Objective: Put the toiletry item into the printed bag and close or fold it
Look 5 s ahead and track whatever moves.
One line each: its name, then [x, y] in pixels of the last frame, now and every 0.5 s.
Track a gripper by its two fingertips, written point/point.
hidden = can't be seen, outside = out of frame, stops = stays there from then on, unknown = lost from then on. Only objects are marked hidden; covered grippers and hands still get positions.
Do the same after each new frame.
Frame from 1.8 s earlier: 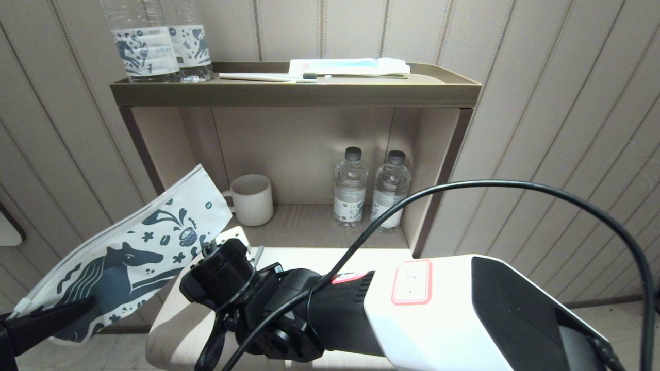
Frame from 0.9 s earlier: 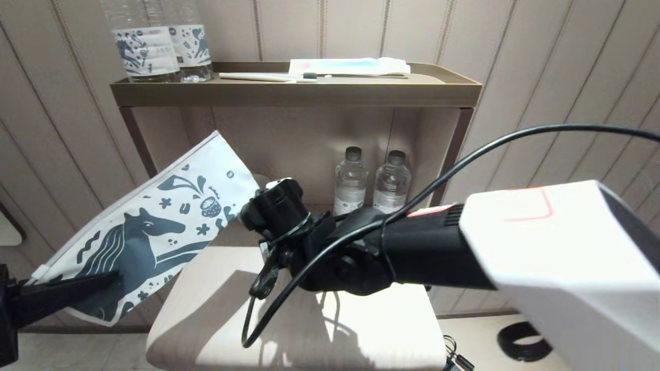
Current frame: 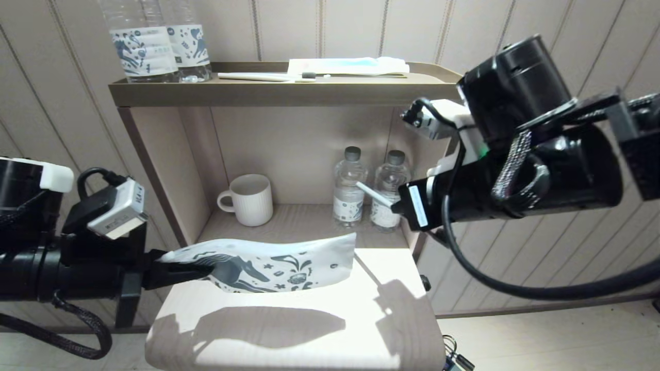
white zip bag with horse print: [263, 264] [293, 289] [304, 277] [309, 269] [310, 268] [311, 269] [311, 270] [312, 268] [317, 261] [323, 267] [324, 275]
toothbrush with dark bristles: [407, 213] [422, 232] [428, 258] [423, 276] [402, 282] [369, 277] [342, 274] [329, 274] [332, 272] [343, 276] [350, 284]
robot's left gripper: [211, 266]/[211, 267] [252, 276]/[252, 278] [269, 253]/[269, 254] [271, 252]/[271, 253] [272, 250]/[273, 251] [272, 251]/[273, 253] [273, 253]/[273, 255] [273, 255]/[273, 256] [277, 257]/[277, 258] [281, 261]/[281, 262] [279, 264]/[279, 265]
robot's right gripper: [395, 205]/[396, 205] [409, 221]/[411, 220] [410, 267]/[411, 265] [405, 270]/[407, 268] [386, 279]/[387, 278] [358, 268]/[360, 267] [327, 268]/[328, 267] [313, 265]/[314, 264] [300, 265]/[323, 252] [297, 253]/[334, 235] [345, 235]/[385, 218]

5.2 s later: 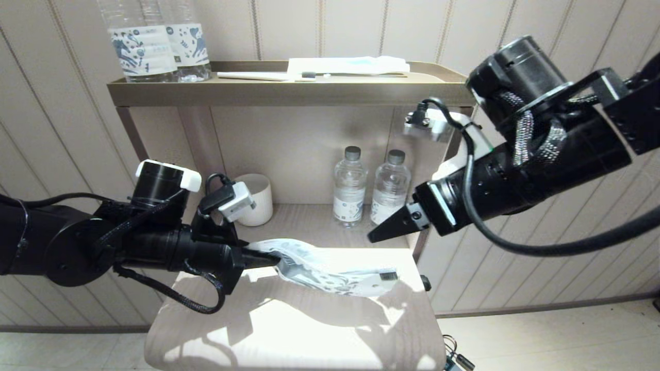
white zip bag with horse print: [322, 270] [324, 255] [319, 246] [318, 246] [317, 245] [316, 244] [315, 242] [315, 241] [317, 243] [319, 245] [321, 255]
toothbrush with dark bristles: [348, 274] [348, 258] [340, 246] [338, 246] [336, 245] [334, 241] [332, 236] [330, 232] [330, 232] [330, 234] [334, 252]
robot's left gripper: [277, 257]/[278, 258] [280, 246]/[280, 247] [276, 239]/[277, 240] [275, 238]/[275, 239] [274, 239]/[275, 240] [275, 241]/[275, 242] [274, 241]/[275, 242] [275, 242]/[276, 243] stops
robot's right gripper: [367, 237]/[405, 221] [389, 229]/[413, 226] [400, 244]/[401, 244] [389, 248]/[391, 248] [383, 244]/[384, 243] [381, 234]/[382, 234] [382, 230]/[384, 230] [372, 227]/[373, 227] [361, 222]/[362, 222] [378, 218]/[379, 218] [390, 214]/[391, 214]

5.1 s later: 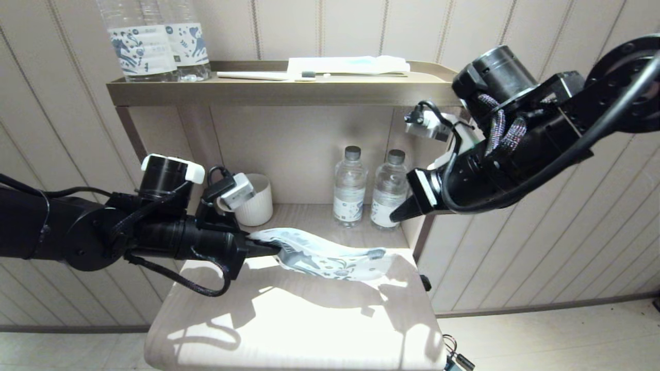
robot's right gripper: [392, 216]/[393, 216] [399, 231]/[401, 231] [394, 249]/[396, 249] [382, 251]/[384, 250] [368, 245]/[370, 244] [374, 238]/[376, 238] [386, 253]/[388, 253] [387, 259]/[389, 259] [377, 256]/[378, 256] [374, 250]/[376, 250] [373, 265]/[375, 265]

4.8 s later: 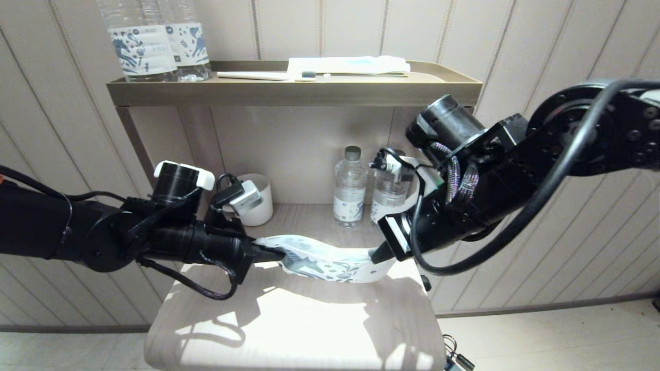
white zip bag with horse print: [324, 260] [323, 260] [324, 255] [315, 235] [307, 222] [304, 212] [307, 233] [307, 269] [309, 282] [313, 253] [314, 232]
toothbrush with dark bristles: [333, 257] [333, 255] [333, 250] [326, 228] [320, 209] [316, 194] [316, 220] [314, 259] [317, 279] [323, 250] [325, 227]
robot's left gripper: [282, 253]/[283, 253] [283, 253]/[283, 254] [283, 248]/[283, 249] [277, 234]/[277, 235] [268, 230]/[269, 231] [263, 222]/[263, 222] [264, 238]/[265, 238] [269, 271]/[269, 272] [277, 283]/[277, 284] [274, 255]/[275, 256] [270, 231]/[270, 232]
robot's right gripper: [373, 258]/[375, 258] [372, 266]/[374, 266] [394, 254]/[395, 253] [386, 228]/[387, 227] [374, 201]/[375, 201] [367, 200]/[369, 200] [381, 195]/[383, 194] [394, 187]/[395, 187] [392, 189]/[393, 189] [385, 198]/[387, 198] [342, 201]/[344, 200]

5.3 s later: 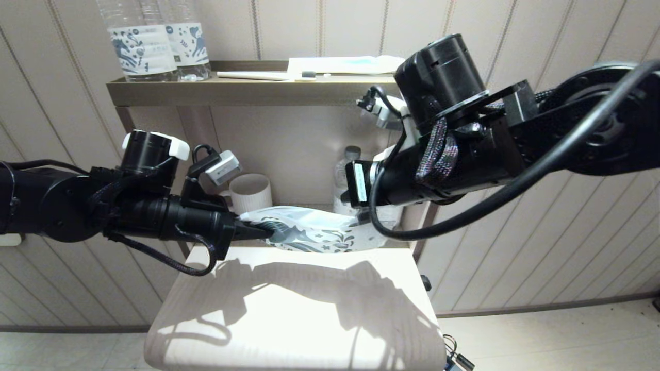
robot's right gripper: [342, 196]/[344, 196] [369, 193]/[371, 193] [374, 202]/[376, 202] [377, 216]/[379, 216] [366, 221]/[368, 221] [360, 215]/[362, 214] [369, 208]/[371, 208] [369, 215]/[371, 214] [357, 219]/[359, 219] [343, 224]/[345, 224] [351, 221]/[353, 220]

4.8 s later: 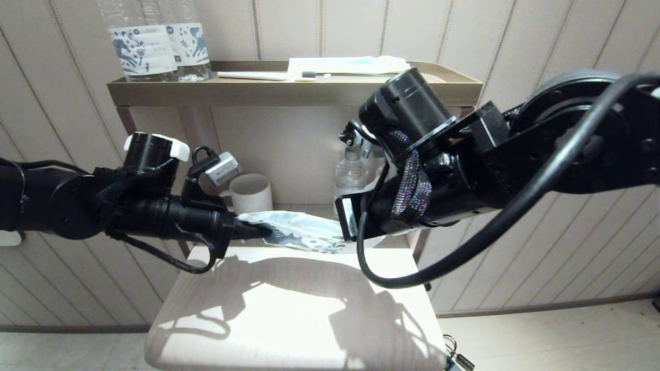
robot's right gripper: [346, 225]/[348, 224] [357, 227]/[359, 226] [359, 218]/[361, 218] [364, 227]/[366, 226] [364, 240]/[366, 240] [358, 238]/[360, 238] [359, 232]/[361, 231] [352, 239]/[354, 239] [352, 230]/[354, 229] [355, 229]/[357, 229] [357, 246]/[359, 245]

